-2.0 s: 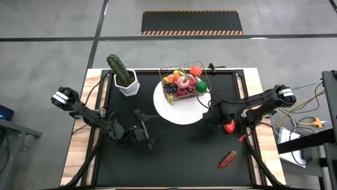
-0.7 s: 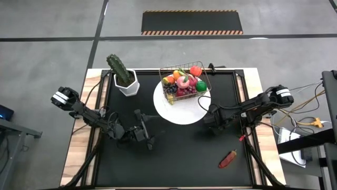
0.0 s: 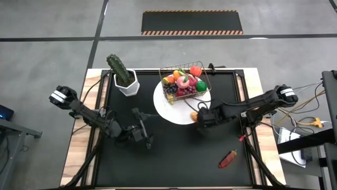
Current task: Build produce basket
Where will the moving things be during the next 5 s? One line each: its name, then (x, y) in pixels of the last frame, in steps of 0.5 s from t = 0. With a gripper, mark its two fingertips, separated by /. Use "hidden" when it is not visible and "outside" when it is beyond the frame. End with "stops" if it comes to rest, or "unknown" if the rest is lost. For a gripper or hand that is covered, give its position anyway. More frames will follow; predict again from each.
red-yellow mango: (195, 117) (188, 123) (189, 126) (191, 126) (191, 126) (191, 127) (188, 121) (182, 99) (175, 76) (173, 69) (174, 73)
left gripper: (157, 115)/(162, 131) (161, 123)/(163, 140) (168, 125)/(169, 142) (178, 123)/(180, 140) (188, 120)/(189, 135) (190, 121)/(191, 133) (188, 116)/(189, 126) (181, 96)/(184, 106) (174, 75)/(178, 85) (172, 69)/(177, 78) (171, 70)/(179, 82)
right gripper: (195, 113)/(197, 123) (189, 118)/(188, 129) (190, 120)/(189, 131) (191, 121)/(190, 132) (191, 121)/(190, 132) (191, 120)/(191, 133) (191, 118)/(192, 134) (192, 118)/(193, 133) stops

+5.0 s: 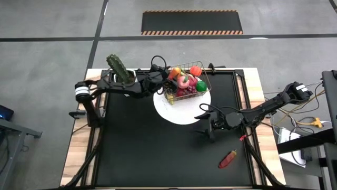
dark red chili pepper: (227, 159) (227, 159) (227, 159) (227, 159) hidden hidden (201, 154) (188, 126) (177, 93) (179, 85) (177, 88)
left gripper: (171, 69)/(179, 81) (165, 86)/(176, 100) (171, 104)/(172, 120) (174, 116)/(170, 132) (172, 114)/(168, 131) (166, 112)/(166, 127) (161, 109)/(163, 124) (155, 107)/(158, 121) (152, 106)/(154, 120) stops
right gripper: (194, 118)/(195, 131) (194, 123)/(195, 137) (204, 139)/(209, 152) (214, 151)/(219, 164) (218, 155)/(219, 166) (211, 154)/(212, 163) (203, 153)/(206, 160) (189, 126)/(189, 132) (178, 94)/(176, 99) (179, 84)/(177, 89) (182, 80)/(175, 89)

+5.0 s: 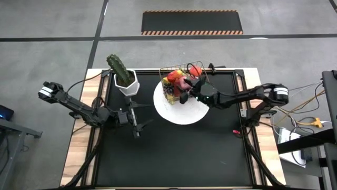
left gripper: (152, 106)/(154, 120) (141, 127)/(136, 137) (133, 118)/(132, 120) (128, 114)/(127, 115) stops
right gripper: (182, 80)/(175, 89) (190, 106)/(190, 116) (200, 101)/(200, 104) (209, 101)/(208, 102) (211, 100)/(210, 101) (212, 99)/(212, 101) (213, 102)/(212, 104) (213, 105)/(213, 106) stops

